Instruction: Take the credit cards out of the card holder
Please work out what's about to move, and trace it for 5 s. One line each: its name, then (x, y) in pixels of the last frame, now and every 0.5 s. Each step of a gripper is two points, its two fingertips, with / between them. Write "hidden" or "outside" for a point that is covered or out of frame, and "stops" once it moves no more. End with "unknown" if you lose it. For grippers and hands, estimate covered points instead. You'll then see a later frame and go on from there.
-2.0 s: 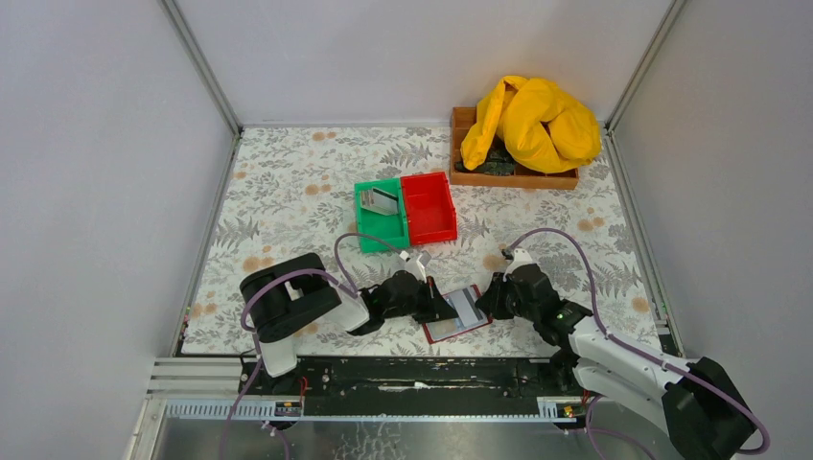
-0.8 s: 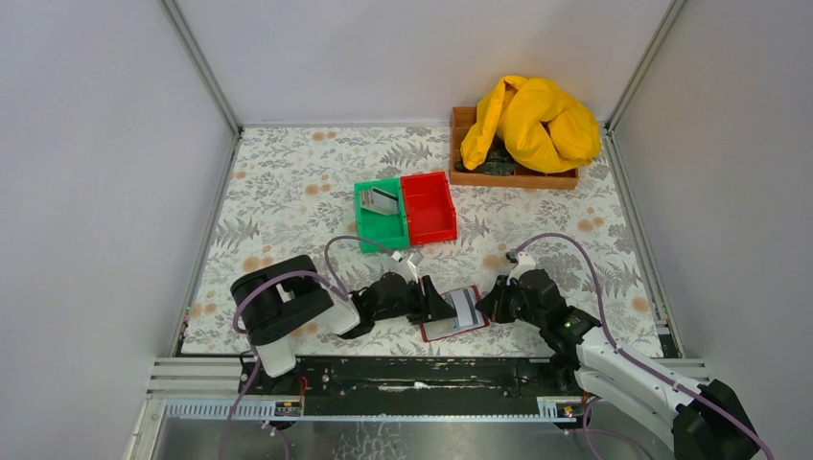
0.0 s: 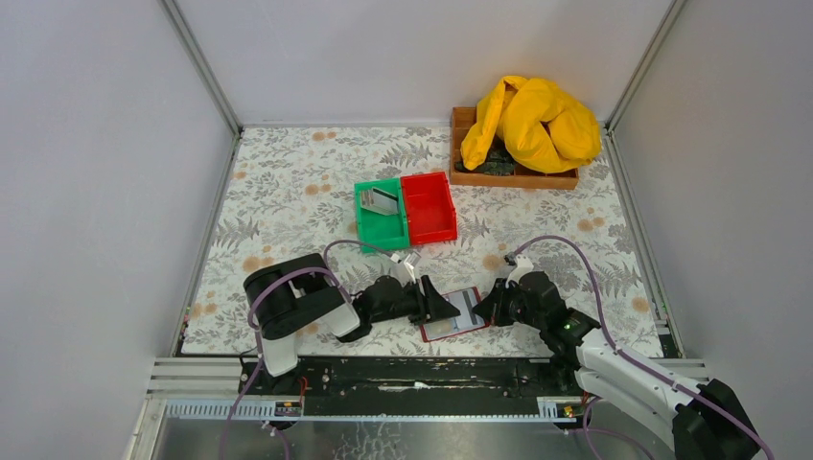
white card with black stripe: (461, 309) (461, 309) (461, 309) (461, 309) (459, 309) (454, 309) (450, 310) (447, 310) (436, 312) (429, 311) (426, 309)
robot's left gripper: (450, 314)/(459, 311) (453, 312)/(462, 308) (455, 313)/(457, 312) (455, 313)/(455, 313) (452, 313)/(452, 313) (446, 315)/(446, 315) (441, 315)/(441, 315) (438, 312)/(438, 312) (427, 316)/(427, 316) (417, 314)/(417, 314) (410, 312)/(415, 310)

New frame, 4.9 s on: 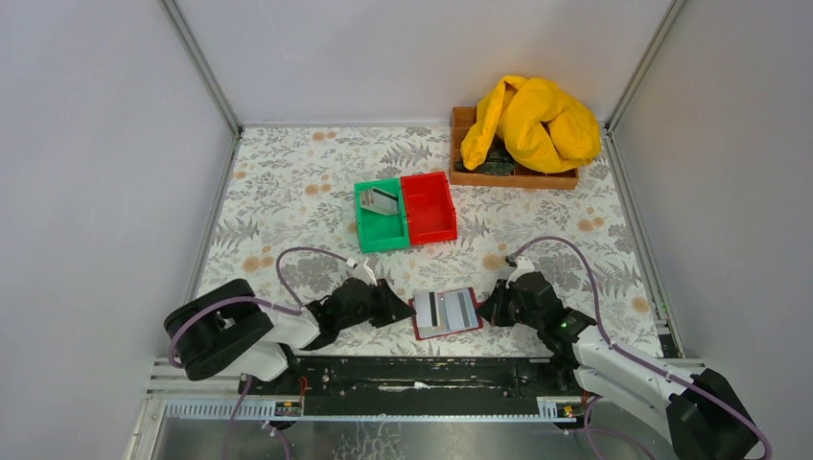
white card with black stripe: (426, 309) (426, 309) (426, 309) (426, 309) (426, 309) (425, 309) (424, 310) (423, 311) (424, 303) (430, 293) (433, 289)
robot's left gripper: (411, 312)/(415, 311) (399, 292)/(407, 289) (397, 285)/(408, 281) (403, 286)/(415, 282) (411, 286)/(421, 283) (414, 288)/(424, 285) (414, 296)/(417, 295) (416, 294)/(416, 294) (416, 284)/(416, 284) (422, 269)/(422, 269) (425, 266)/(425, 266)
robot's right gripper: (477, 308)/(477, 308) (476, 302)/(476, 302) (462, 302)/(462, 302) (441, 316)/(441, 316) (433, 317)/(433, 317) (435, 322)/(435, 322) (434, 322)/(434, 322) (435, 322)/(435, 322) (445, 307)/(445, 307) (450, 302)/(458, 294) (444, 311)/(449, 305)

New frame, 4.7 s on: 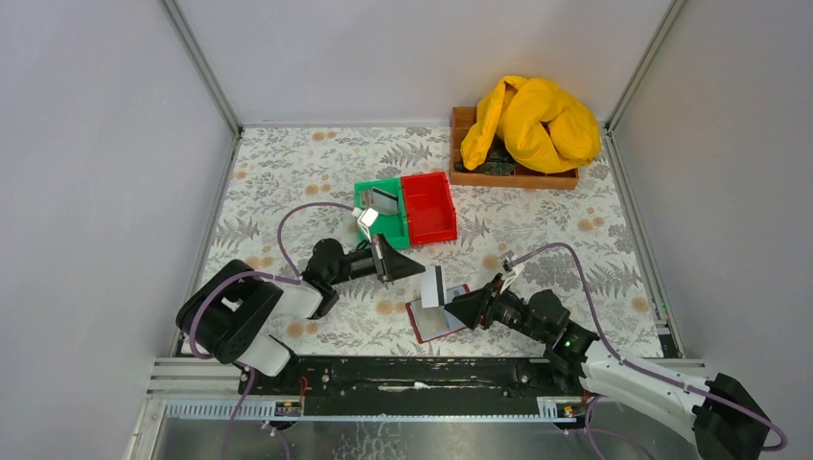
white card with black stripe: (433, 287) (433, 291) (433, 294) (433, 299) (431, 308) (431, 310) (431, 307) (421, 272) (386, 215) (368, 204) (383, 202)
robot's left gripper: (424, 266)/(424, 266) (425, 267)/(425, 267) (426, 272)/(426, 272) (428, 281)/(427, 281) (427, 289)/(427, 289) (428, 294)/(427, 295) (427, 298)/(427, 298) (427, 250)/(427, 250) (371, 205)/(371, 205) (357, 202)/(357, 202) (377, 190)/(377, 190)
robot's right gripper: (447, 307)/(454, 299) (443, 313)/(447, 307) (444, 313)/(444, 313) (445, 320)/(445, 320) (445, 328)/(445, 328) (445, 330)/(445, 330) (444, 332)/(444, 331) (467, 294)/(476, 284) (466, 295)/(477, 288) stops

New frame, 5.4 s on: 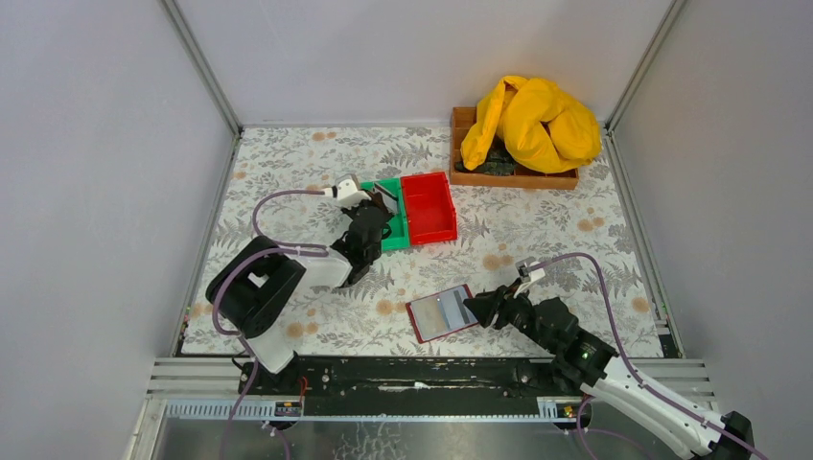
robot's left gripper: (377, 192)/(377, 192) (381, 190)/(381, 190) (377, 191)/(382, 187) (360, 188)/(367, 185) (418, 229)/(419, 229) (430, 307)/(430, 307) (433, 311)/(433, 311) (434, 311)/(434, 311) (432, 312)/(432, 312) (427, 314)/(427, 314) (420, 320)/(420, 320)
robot's right gripper: (465, 301)/(476, 294) (464, 301)/(476, 294) (464, 301)/(475, 295) (464, 301)/(474, 295) (470, 307)/(470, 307) stops

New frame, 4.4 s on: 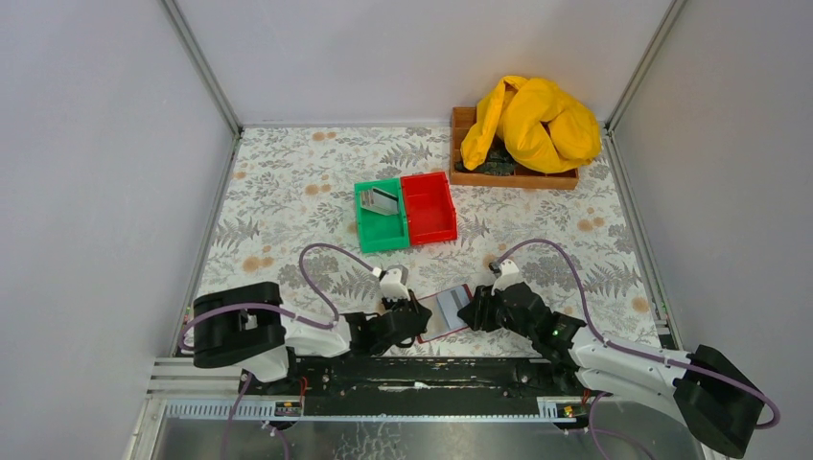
robot's left gripper: (428, 313)/(428, 313) (422, 320)/(422, 320) (406, 324)/(406, 324) (410, 321)/(410, 321) (414, 320)/(414, 320) (417, 320)/(417, 320) (402, 328)/(402, 328) (435, 331)/(435, 331) (430, 315)/(430, 315) stops
robot's right gripper: (458, 312)/(469, 308) (458, 311)/(469, 307) (454, 311)/(471, 305) (447, 314)/(462, 307) (446, 321)/(458, 314) (441, 323)/(453, 315) (444, 318)/(457, 310) (447, 318)/(462, 311) (446, 320)/(460, 313) (443, 318)/(455, 312) (452, 310)/(452, 310)

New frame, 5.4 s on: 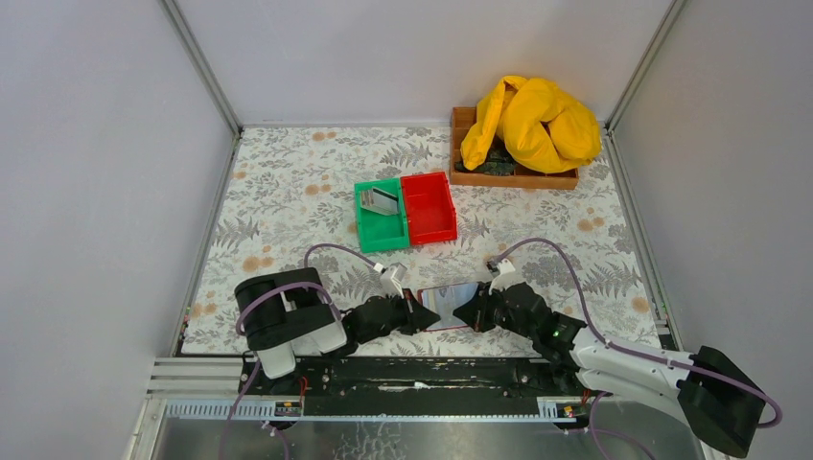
robot's left gripper: (437, 316)/(437, 316) (438, 316)/(438, 316) (438, 316)/(438, 316) (440, 316)/(440, 316) (440, 316)/(440, 316) (439, 316)/(439, 316) (439, 316)/(439, 316) (438, 316)/(438, 316) (440, 317)/(442, 317) (438, 304)/(445, 307) (450, 304)/(450, 304)
robot's right gripper: (455, 310)/(455, 310) (463, 308)/(463, 308) (470, 306)/(470, 306) (476, 303)/(476, 303) (463, 304)/(472, 301) (461, 306)/(464, 305) (462, 305)/(462, 305) (476, 298)/(476, 298) (487, 290)/(487, 290) (491, 287)/(491, 287) (484, 296)/(501, 296)

